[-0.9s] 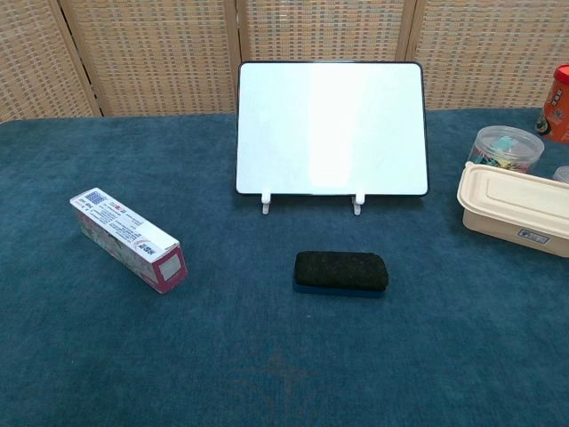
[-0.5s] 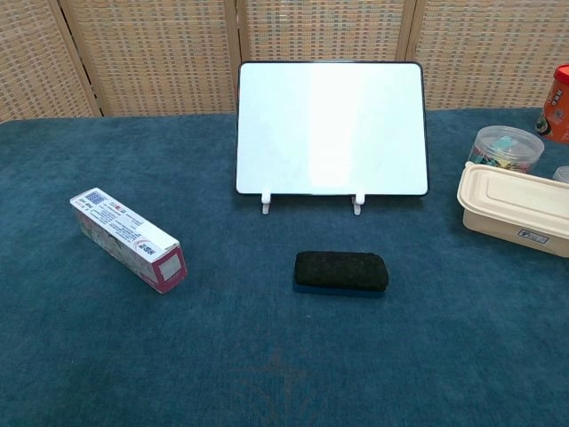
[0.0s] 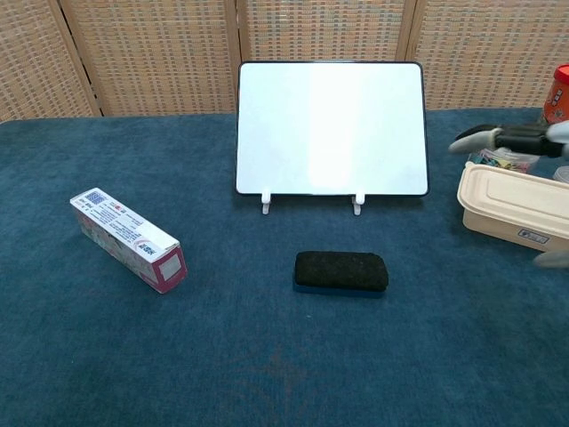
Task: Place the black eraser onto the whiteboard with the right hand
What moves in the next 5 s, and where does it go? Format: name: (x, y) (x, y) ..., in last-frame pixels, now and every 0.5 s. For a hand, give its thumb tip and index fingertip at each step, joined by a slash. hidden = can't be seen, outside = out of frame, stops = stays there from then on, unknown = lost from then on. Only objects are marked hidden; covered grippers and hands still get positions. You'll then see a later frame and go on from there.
black eraser: (340, 273) (340, 273) (340, 273) (341, 276) (335, 239) (333, 144) (328, 96) (315, 112) (313, 122) stops
silver robot hand: (536, 261)/(451, 148) (413, 265)/(348, 174) (367, 283)/(319, 214) (336, 294)/(307, 245) (324, 253)/(310, 215) (322, 158)/(311, 120) (317, 108)/(309, 75) (304, 123)/(297, 92) (306, 132)/(282, 71) (302, 116)/(273, 33) (495, 155)/(466, 43)

